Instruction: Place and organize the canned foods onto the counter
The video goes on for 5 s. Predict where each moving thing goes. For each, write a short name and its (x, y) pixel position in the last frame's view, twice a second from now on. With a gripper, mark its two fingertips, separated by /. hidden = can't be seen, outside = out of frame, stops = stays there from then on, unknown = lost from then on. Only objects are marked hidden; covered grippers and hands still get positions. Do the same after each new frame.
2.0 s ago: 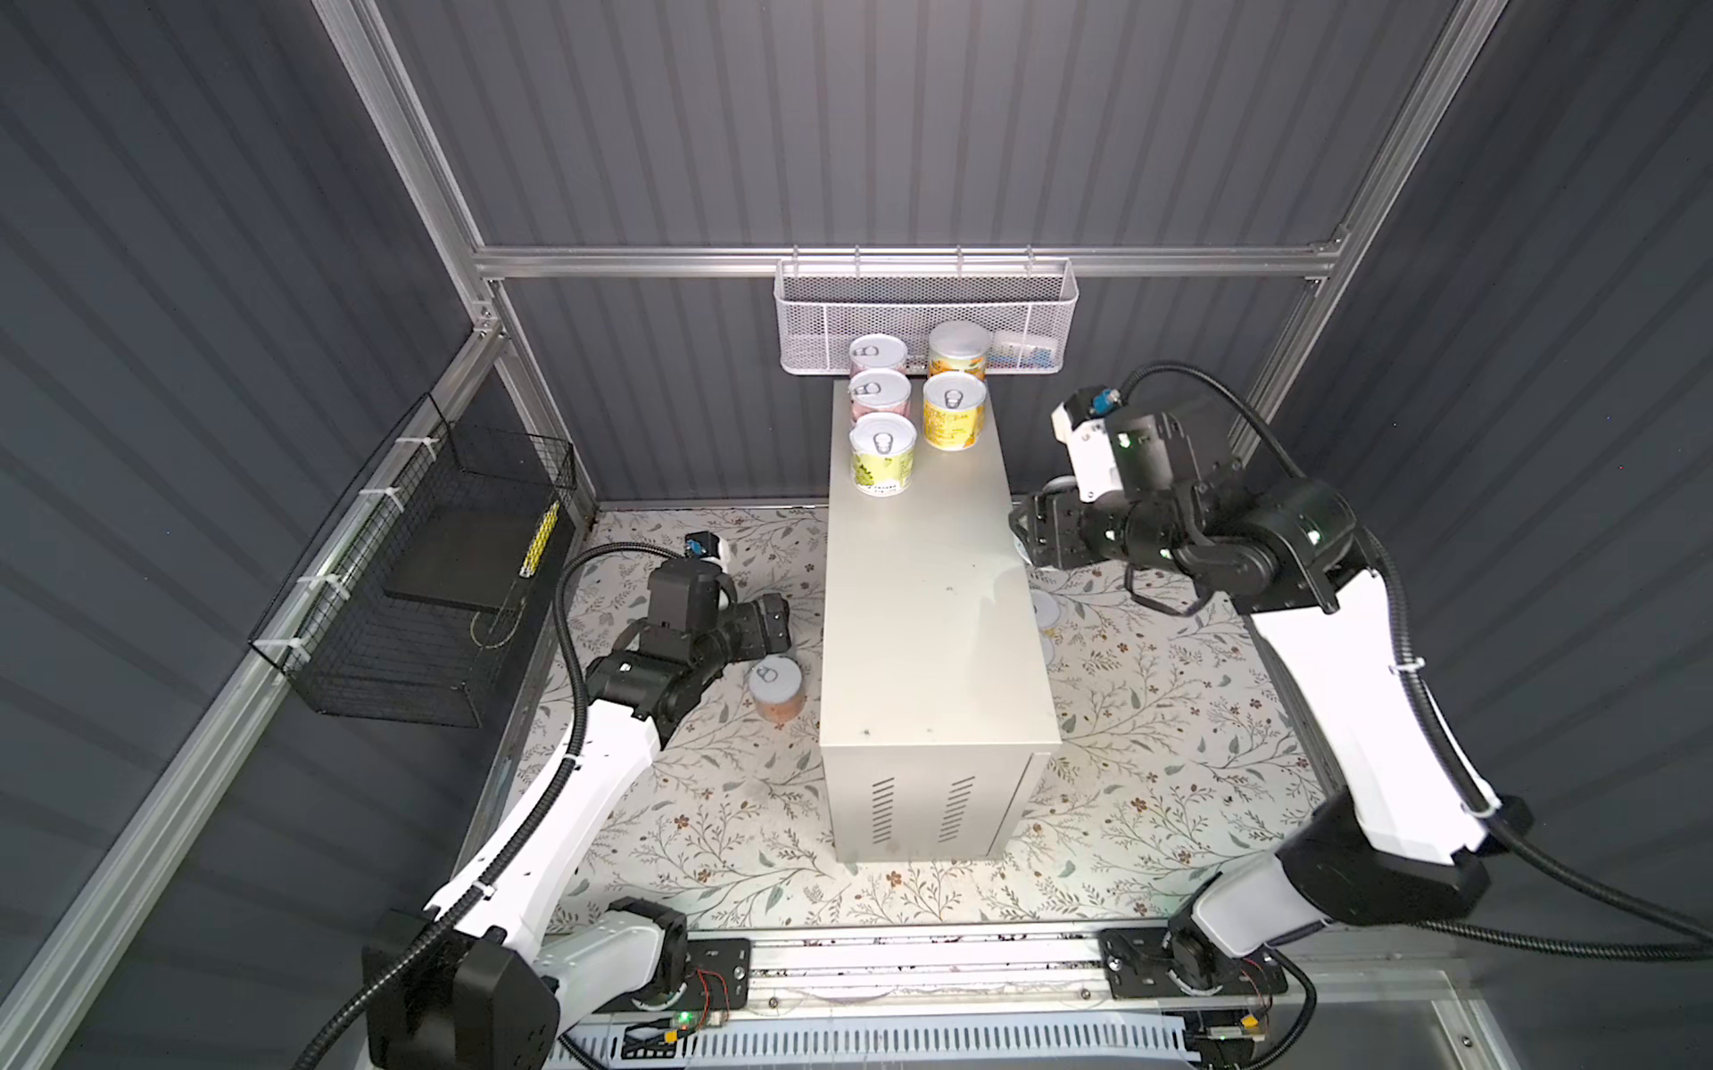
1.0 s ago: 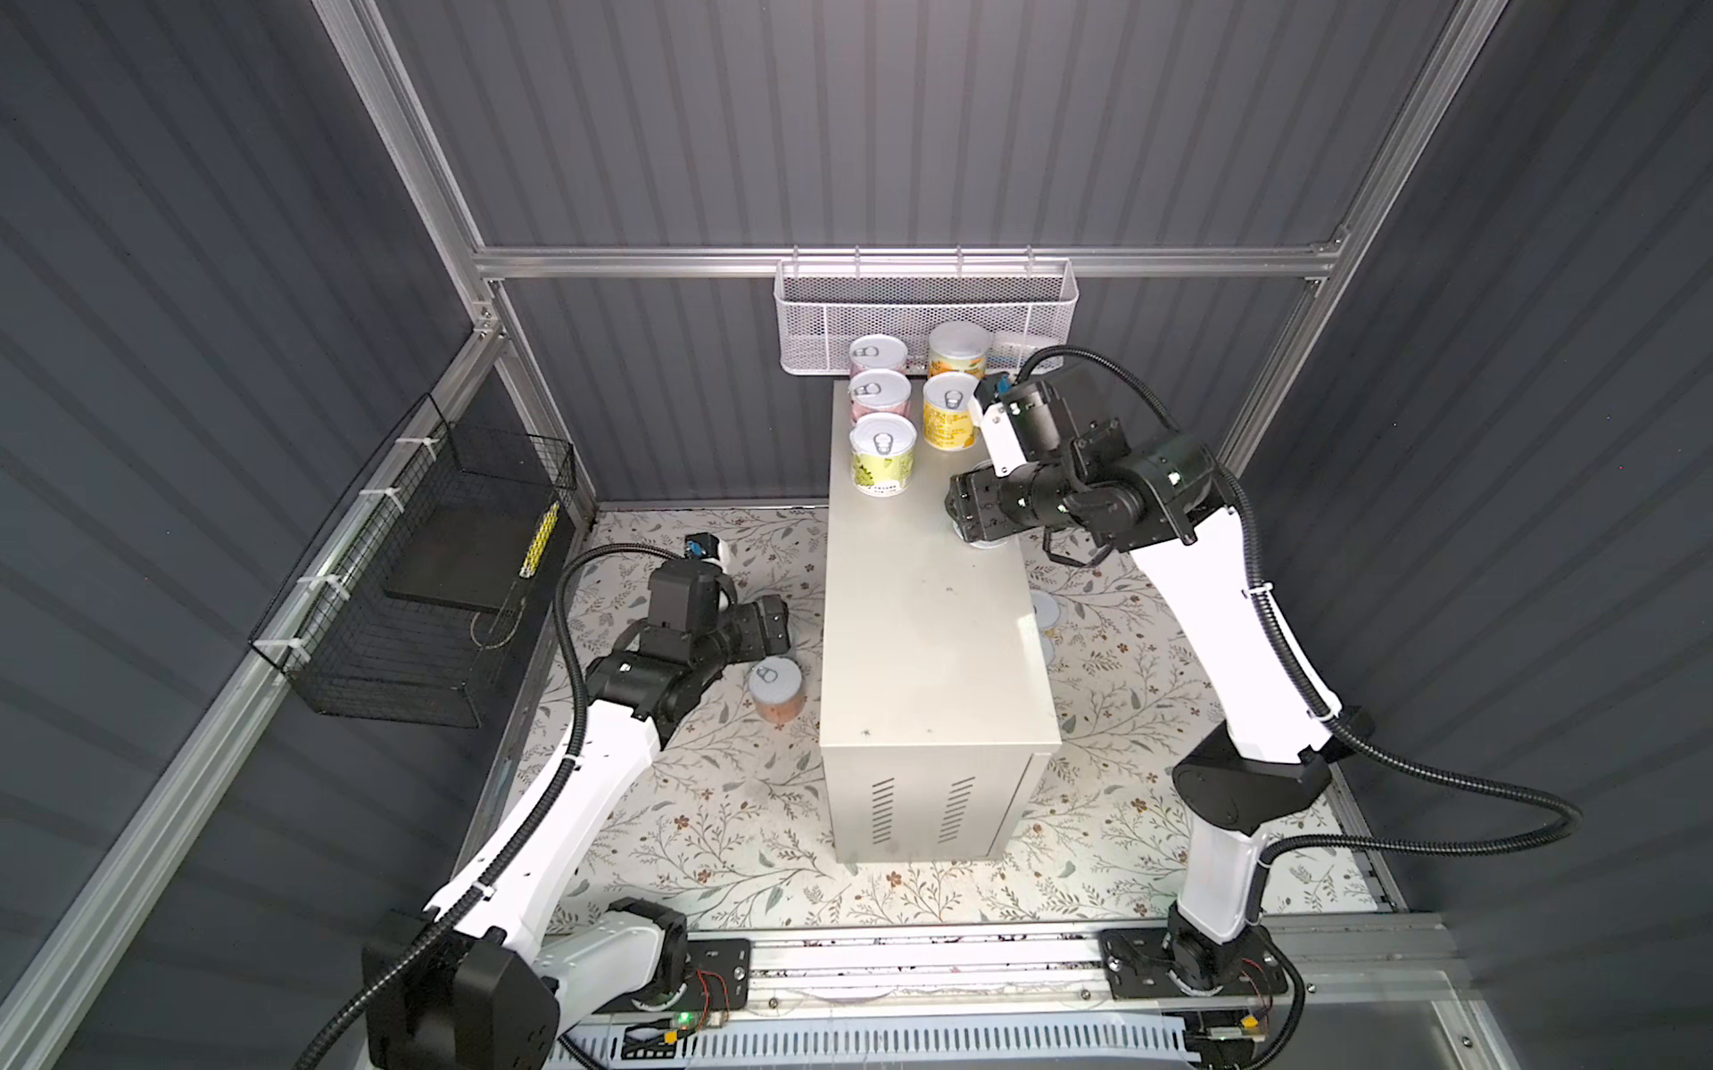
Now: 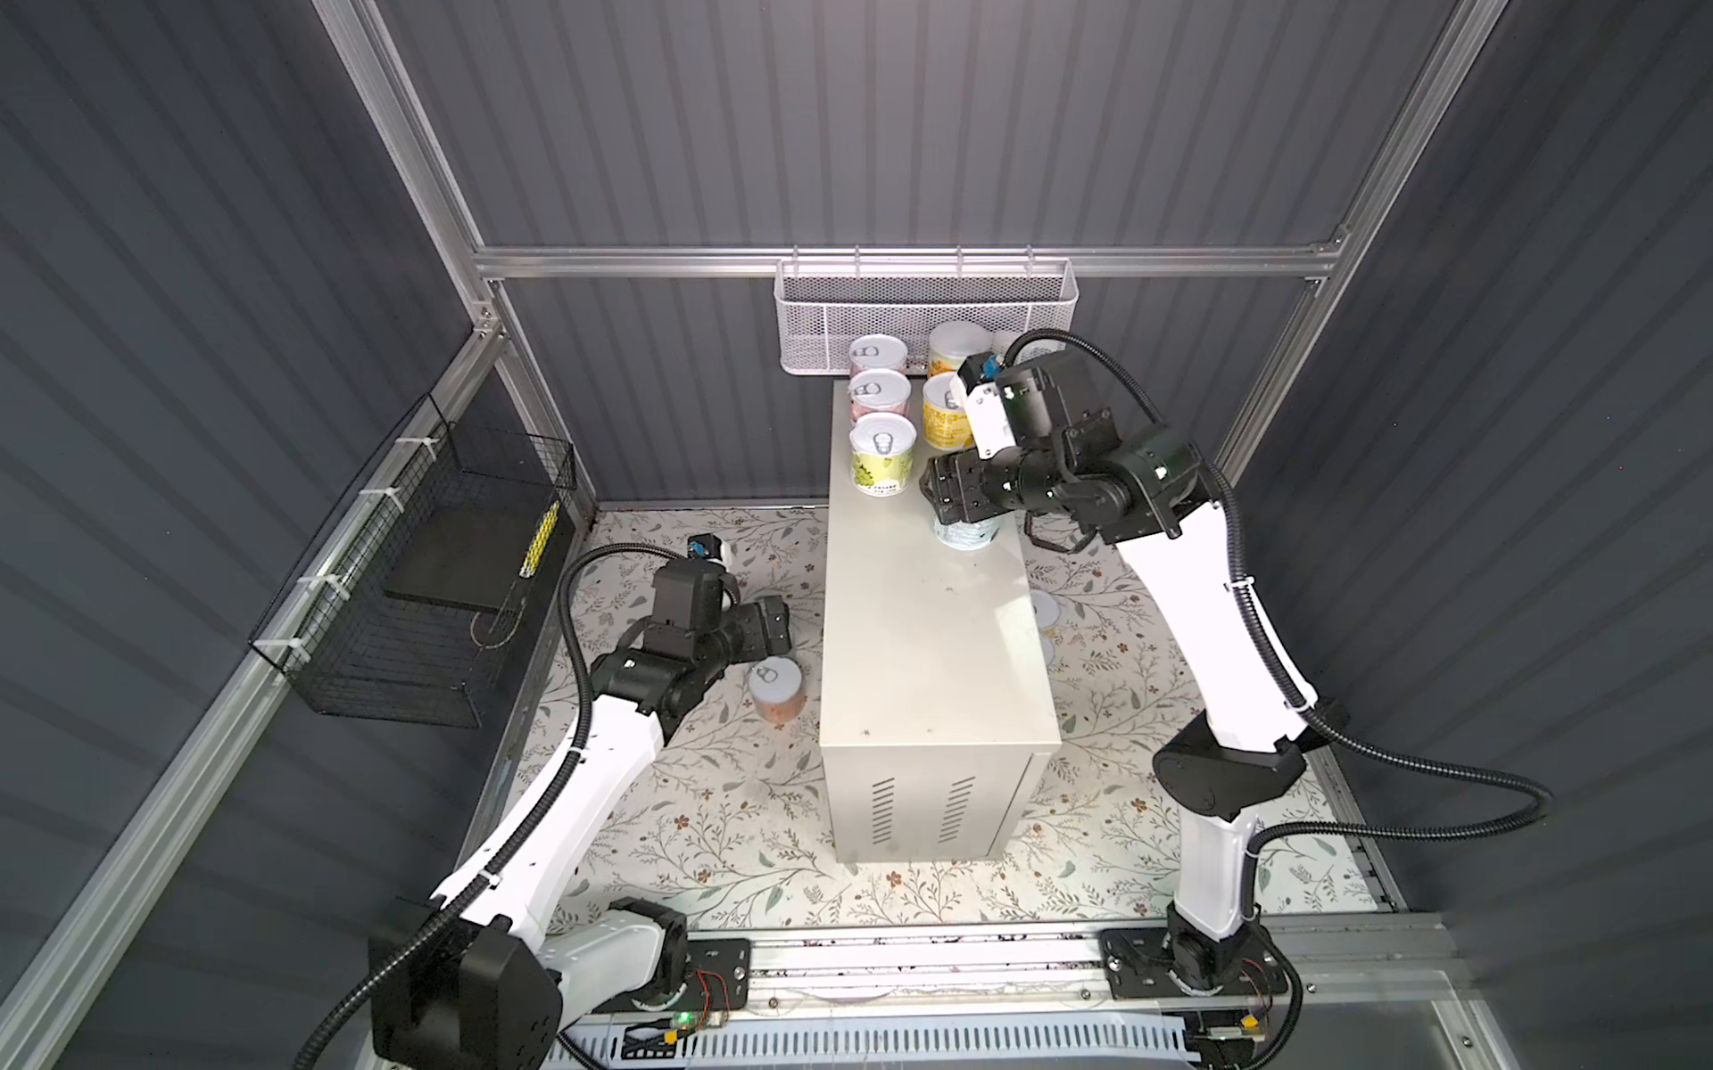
light blue can: (966, 511) (967, 509) (969, 503) (969, 498) (966, 478) (961, 459) stops
robot's right gripper: (919, 487)/(980, 469) (949, 449)/(1013, 431) (959, 541)/(1016, 518) (960, 525)/(1018, 508) (949, 503)/(1002, 491) (942, 487)/(992, 476) (935, 475)/(984, 466) (934, 474)/(987, 465) (940, 486)/(994, 475) (1055, 551)/(1121, 547) (1063, 613)/(1127, 619)

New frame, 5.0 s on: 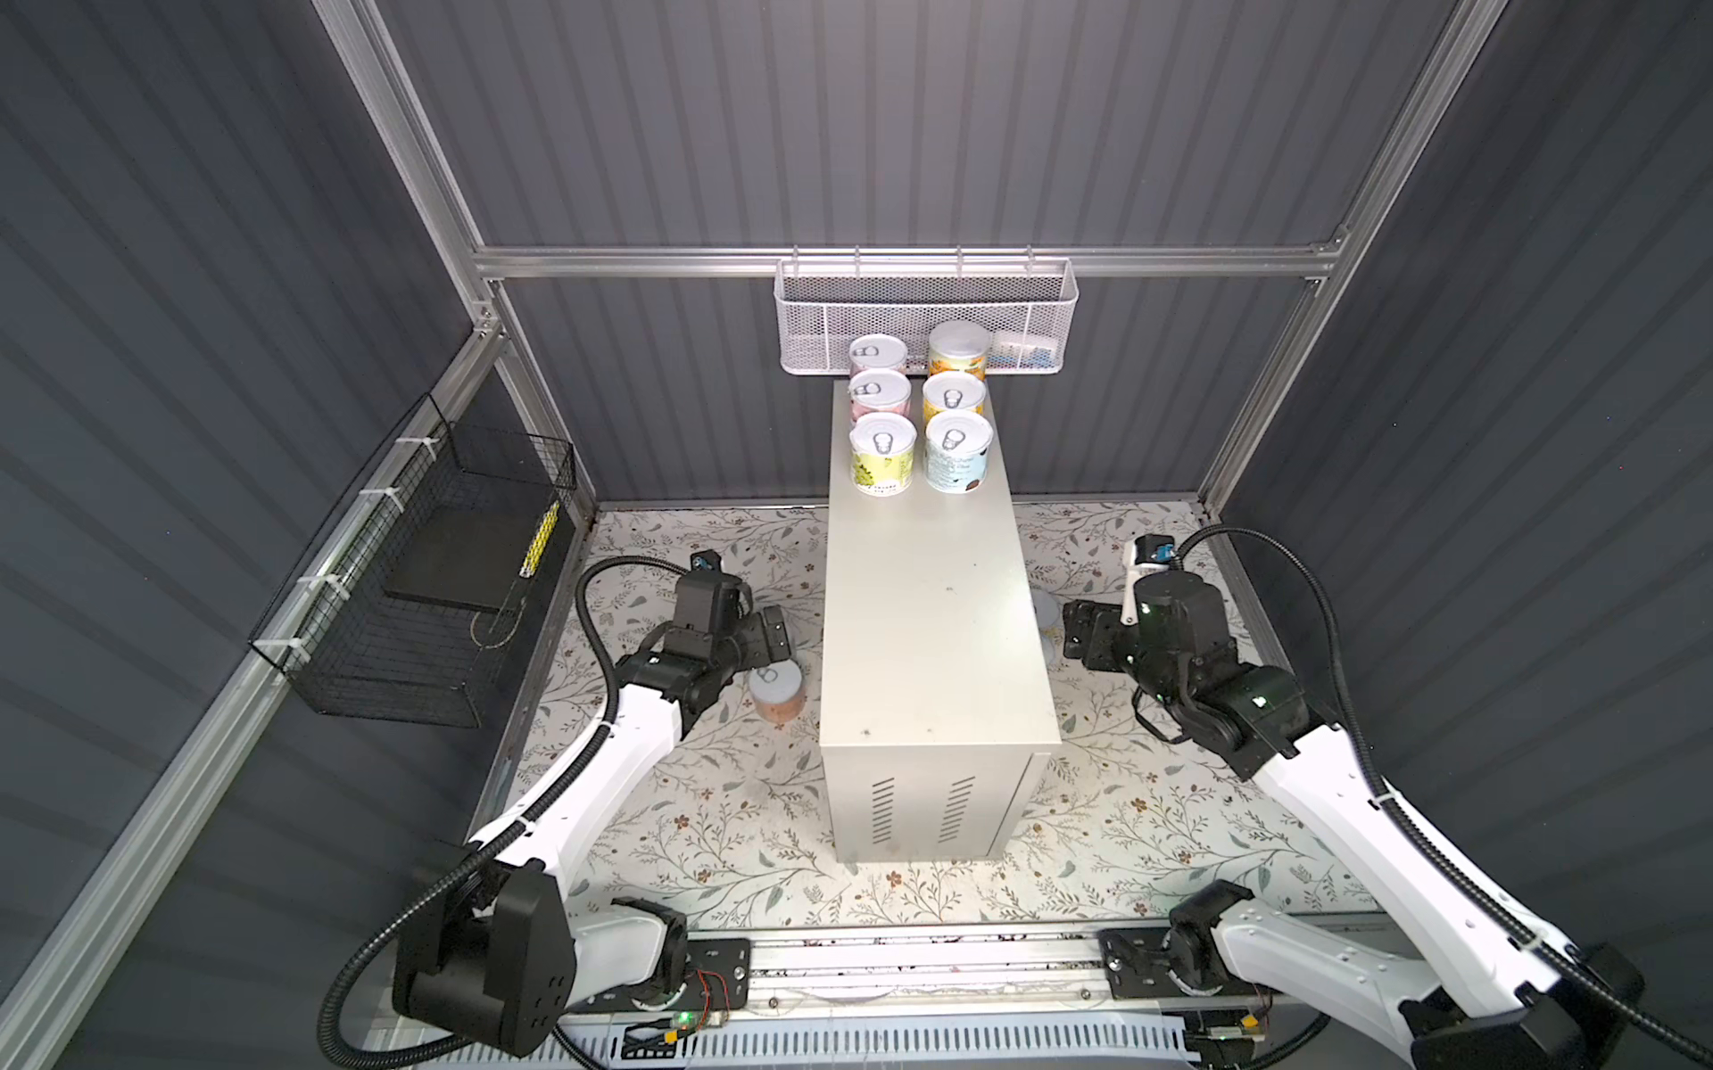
peach-orange can: (776, 690) (776, 690) (776, 690) hidden hidden hidden hidden hidden (717, 570) (743, 523) (772, 512)
robot's left gripper: (712, 637)/(778, 623) (723, 654)/(789, 641) (746, 684)/(809, 676) (743, 700)/(804, 690) (746, 690)/(803, 676) (749, 685)/(795, 672) (740, 701)/(789, 689) (708, 636)/(765, 625) (673, 579)/(739, 575) (704, 503)/(773, 507) (751, 503)/(817, 517)
robot's right gripper: (1065, 609)/(1130, 615) (1050, 637)/(1112, 644) (1044, 636)/(1105, 644) (1034, 628)/(1094, 636) (1032, 629)/(1091, 637) (1035, 632)/(1095, 640) (1035, 644)/(1095, 652) (1044, 637)/(1104, 647) (1056, 640)/(1116, 651) (1070, 633)/(1131, 646) (1073, 639)/(1135, 652)

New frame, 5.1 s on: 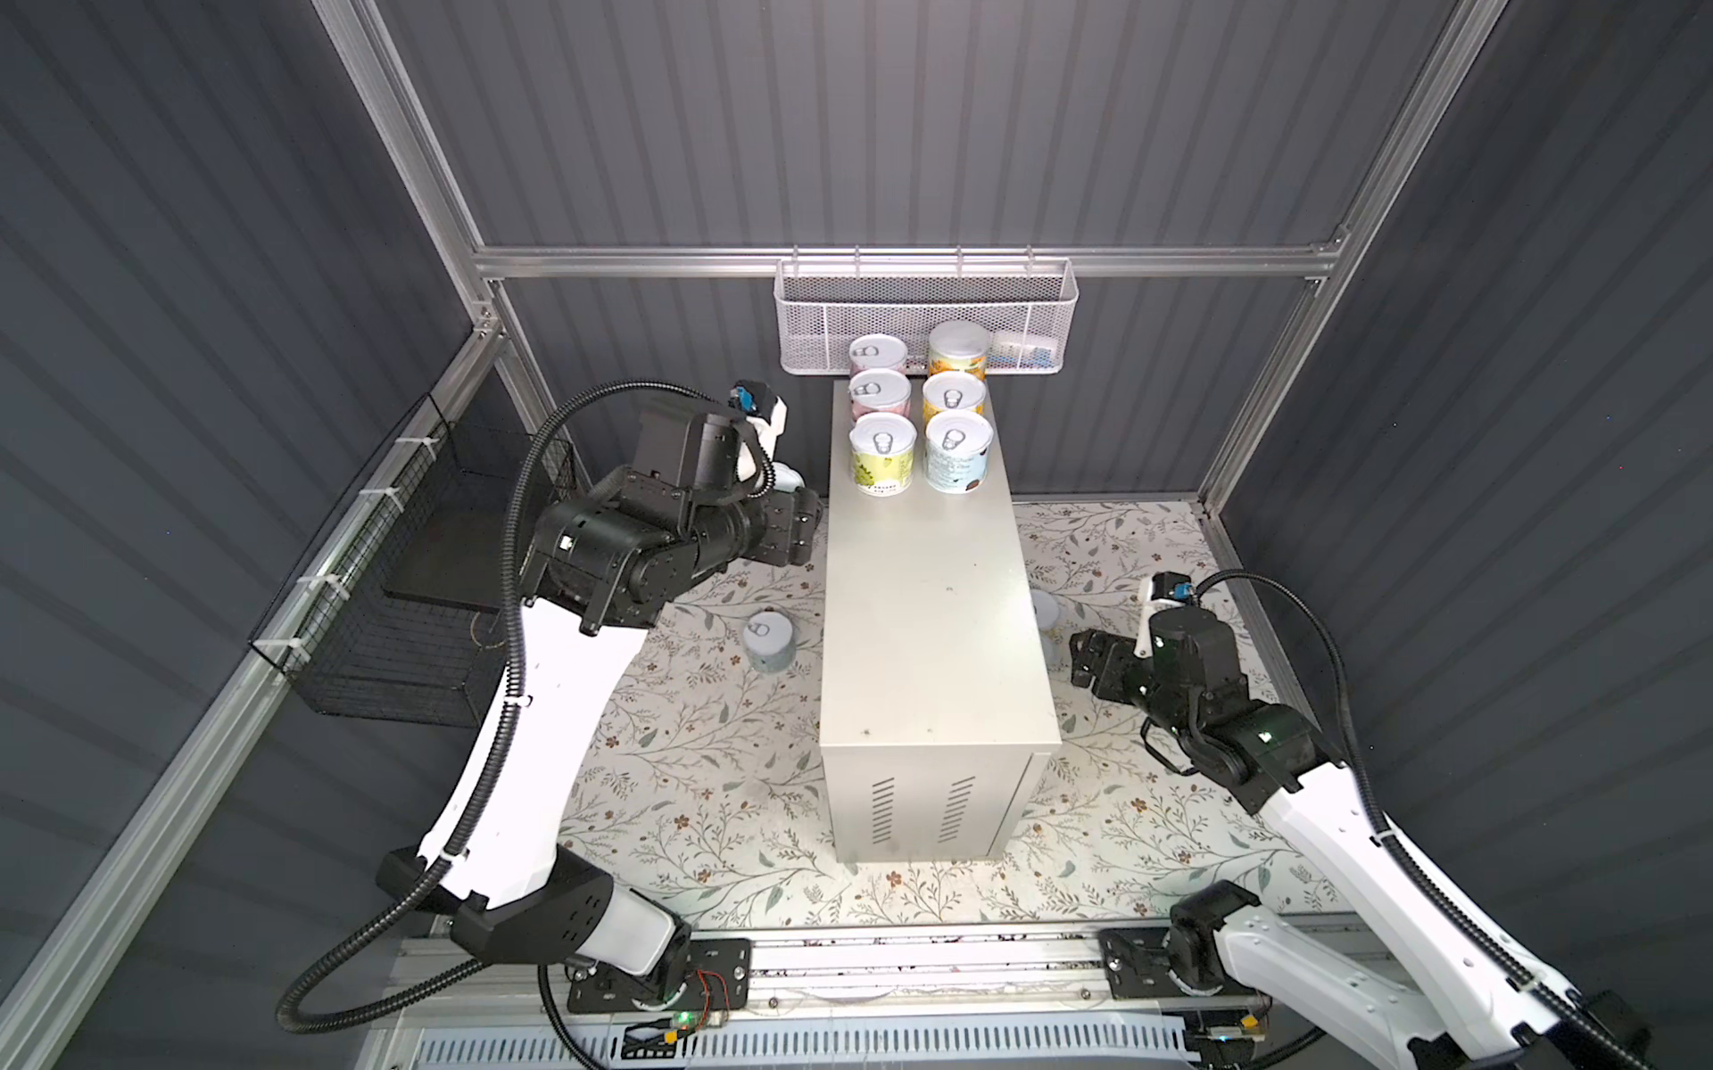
peach-orange can: (776, 511) (856, 546) (872, 539) (881, 529) (881, 527) (881, 527) (881, 522) (877, 508) stops
robot's left gripper: (755, 498)/(820, 512) (836, 522)/(896, 547) (848, 521)/(906, 547) (858, 510)/(923, 537) (848, 500)/(924, 537) (830, 556)/(888, 586) (845, 543)/(896, 565) (836, 526)/(886, 545) (842, 526)/(895, 548) (831, 529)/(904, 562) (751, 590)/(831, 621)
robot's right gripper: (1073, 640)/(1136, 652) (1074, 643)/(1136, 656) (1065, 639)/(1126, 652) (1062, 636)/(1122, 649) (1063, 631)/(1123, 644) (1052, 625)/(1110, 638) (1052, 622)/(1110, 635) (1050, 620)/(1108, 632) (1049, 619)/(1108, 632) (1048, 620)/(1108, 632) (1045, 637)/(1108, 649)

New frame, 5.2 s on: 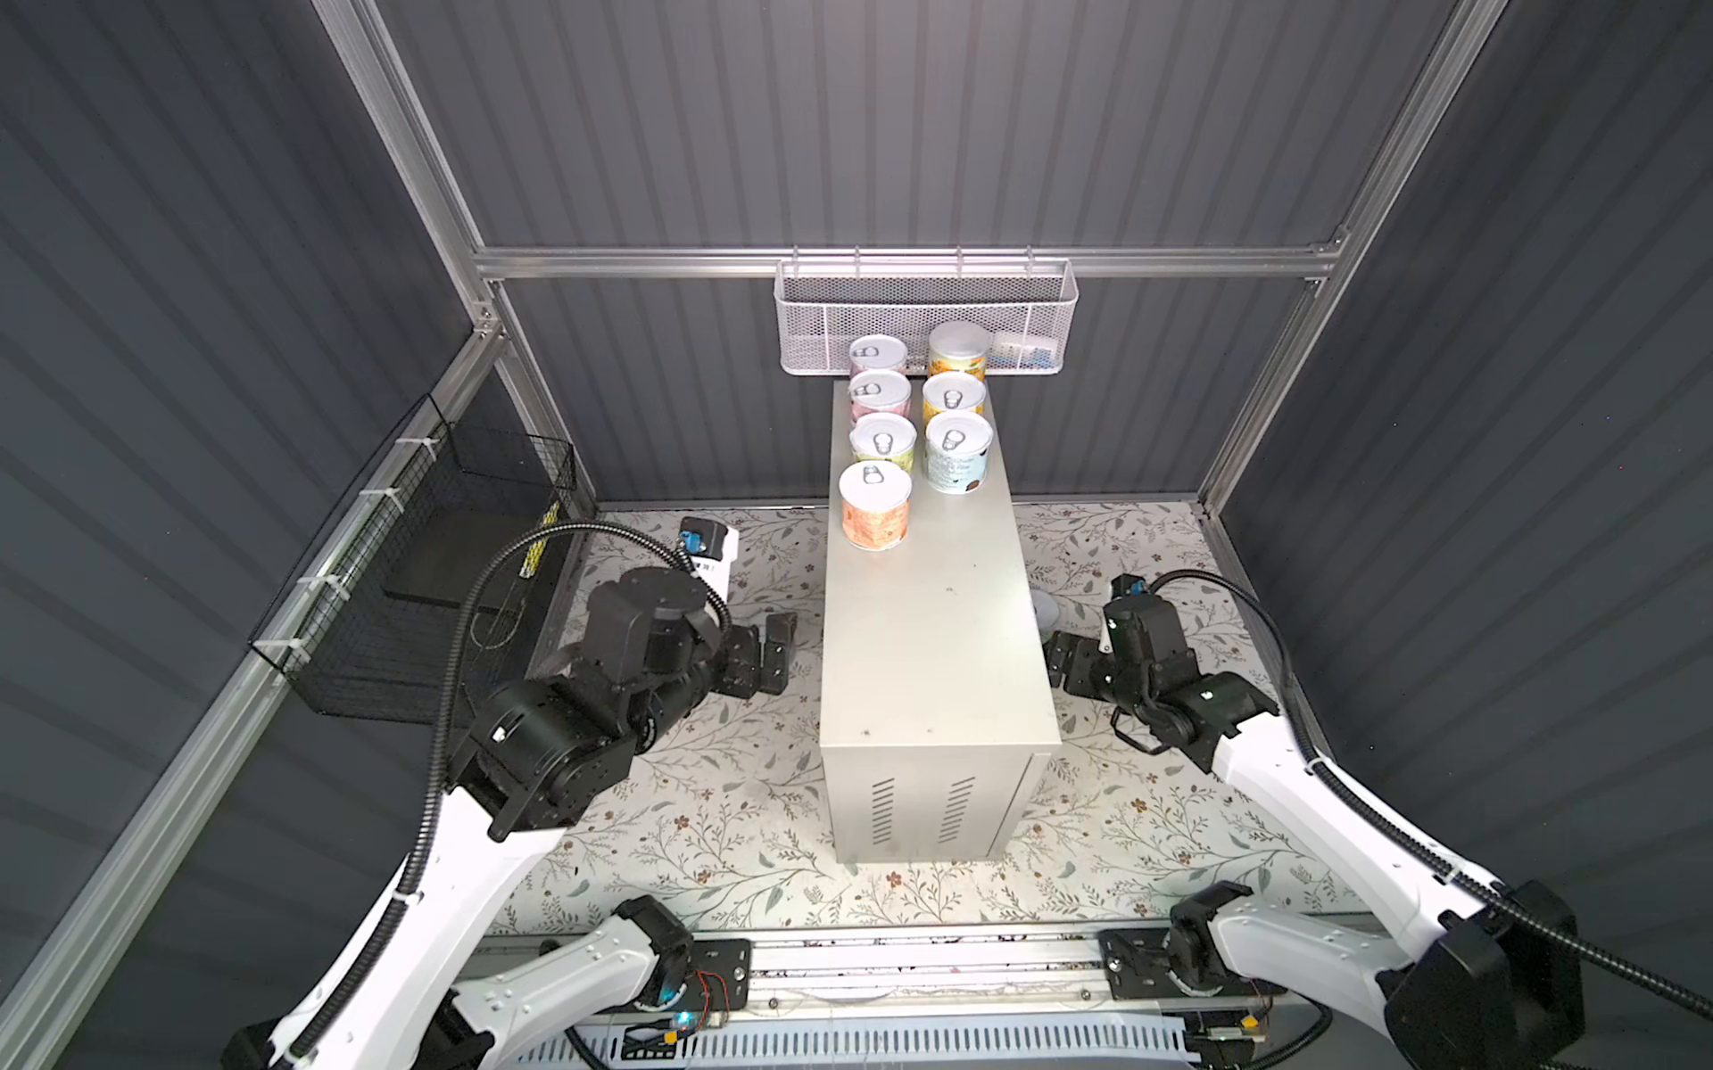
light blue can: hidden hidden hidden hidden hidden hidden hidden hidden hidden (1091, 640) (1128, 584)
robot's left gripper: (708, 602)/(795, 619) (666, 635)/(740, 620) (684, 618)/(750, 600) (688, 610)/(753, 593) (689, 611)/(755, 594) (696, 612)/(760, 595) (701, 614)/(764, 598) stops
robot's right gripper: (1044, 649)/(1107, 662) (1044, 640)/(1110, 653) (1019, 636)/(1081, 645) (1001, 650)/(1061, 657) (1003, 659)/(1062, 666) (1002, 656)/(1059, 665) (1003, 646)/(1055, 655) (1002, 653)/(1053, 662) (1011, 662)/(1057, 670) (1049, 641)/(1102, 648) (1106, 577)/(1168, 583)

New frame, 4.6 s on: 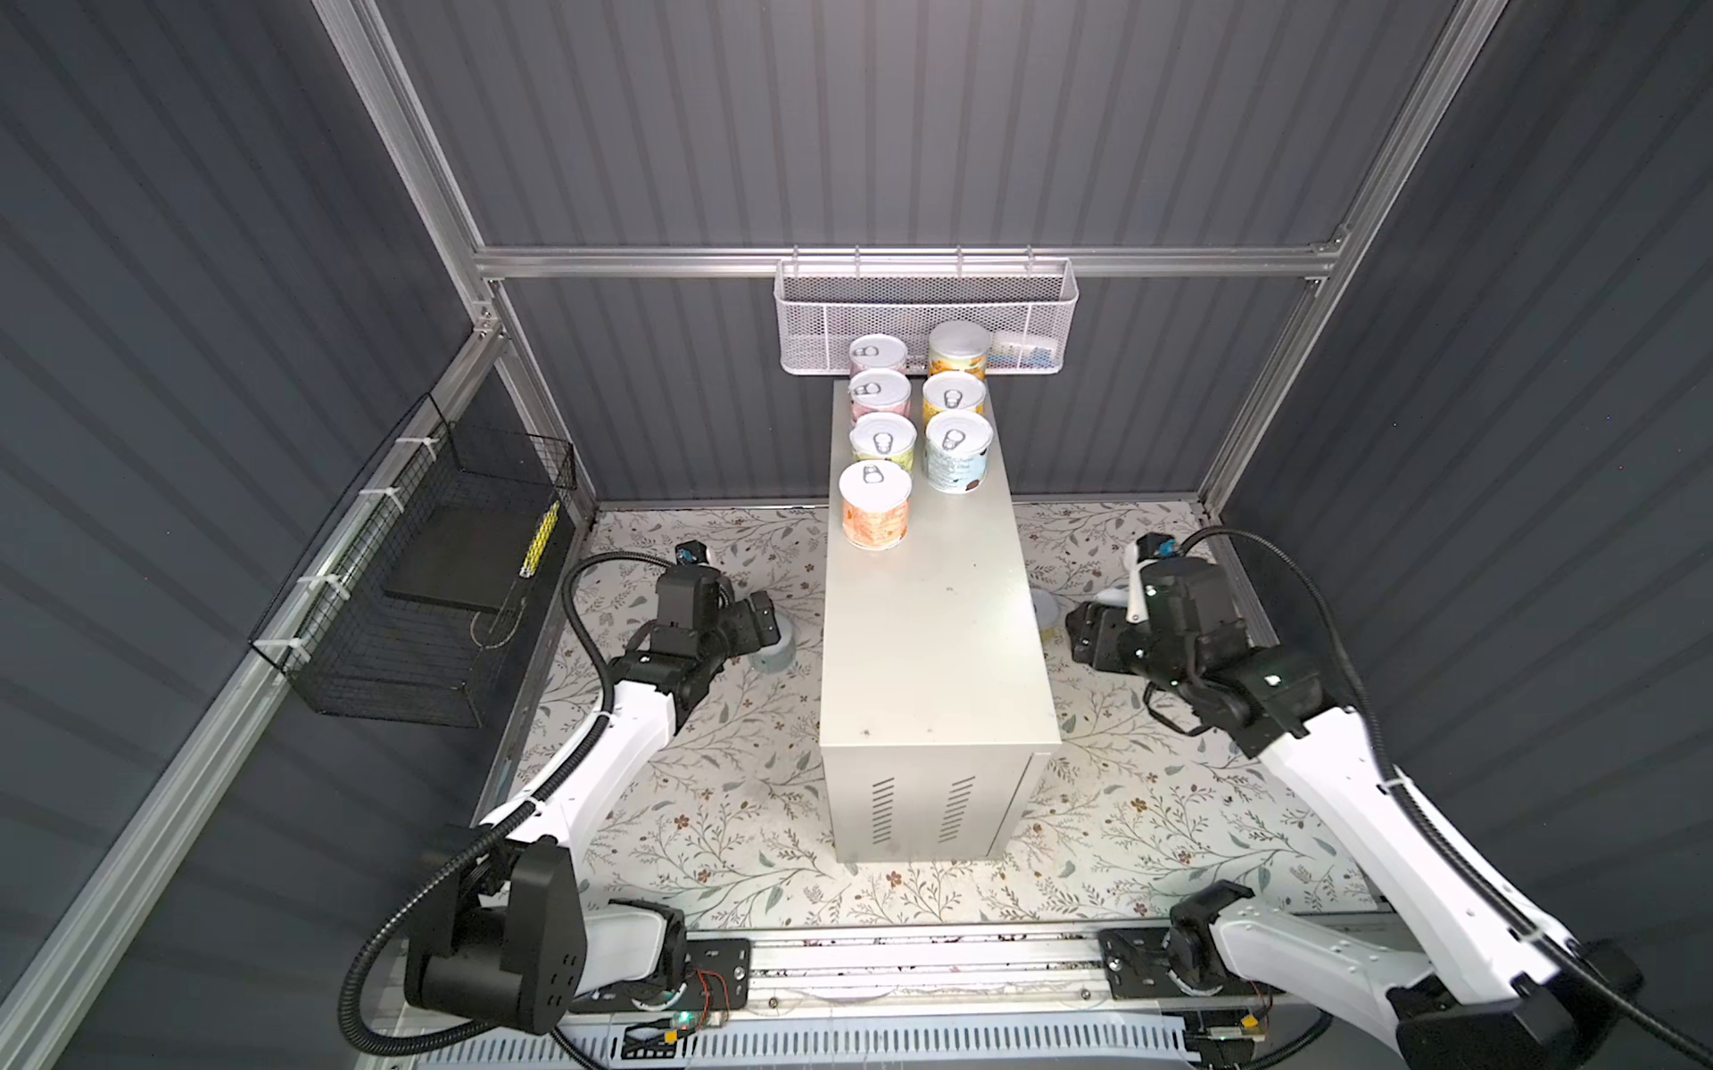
light blue can: (1111, 623) (1135, 570) (1038, 530) (1000, 520) (982, 514) (977, 513) (974, 516) (974, 515) (973, 510) stops
robot's left gripper: (708, 620)/(770, 605) (709, 619)/(771, 604) (707, 611)/(768, 597) (708, 612)/(770, 598) (707, 612)/(769, 598) (707, 612)/(769, 597) (706, 609)/(768, 595) (707, 609)/(769, 595) (708, 609)/(770, 595) (709, 610)/(769, 597) (693, 519)/(762, 508)
robot's right gripper: (1070, 619)/(1126, 626) (1091, 566)/(1153, 566) (994, 539)/(1056, 522) (948, 526)/(1007, 505) (941, 521)/(1000, 502) (938, 516)/(995, 498) (927, 515)/(1002, 495) (970, 528)/(1037, 508) (967, 542)/(1006, 531) (962, 534)/(1002, 524) (982, 535)/(1022, 525)

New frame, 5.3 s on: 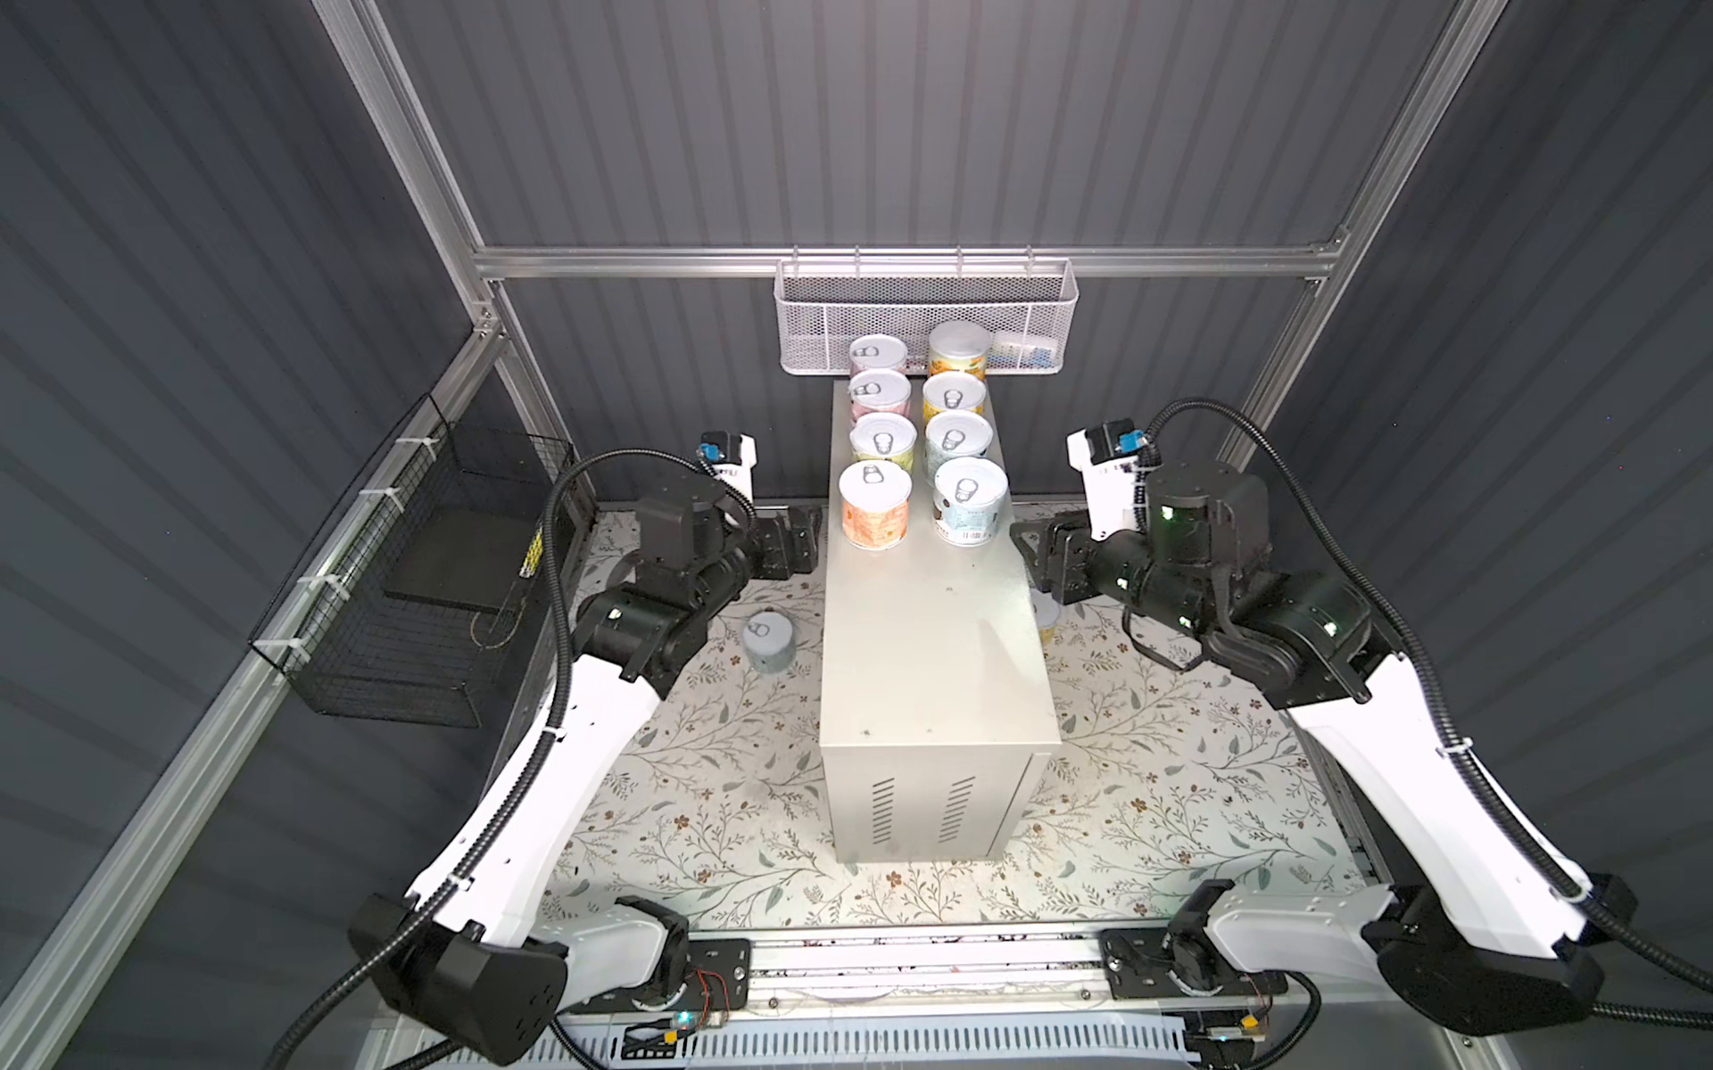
robot's left gripper: (747, 510)/(816, 511) (765, 504)/(833, 506) (782, 505)/(849, 509) (733, 515)/(810, 515) (694, 619)/(761, 605) (705, 601)/(770, 588) (713, 604)/(777, 590) stops
robot's right gripper: (1012, 530)/(1054, 520) (1034, 534)/(1078, 526) (1033, 539)/(1076, 532) (1036, 544)/(1090, 537) (1062, 578)/(1134, 585) (1030, 599)/(1094, 610) (1019, 606)/(1078, 617) (1007, 604)/(1065, 615) (1003, 607)/(1057, 617) (1005, 611)/(1050, 622) (1013, 622)/(1057, 633)

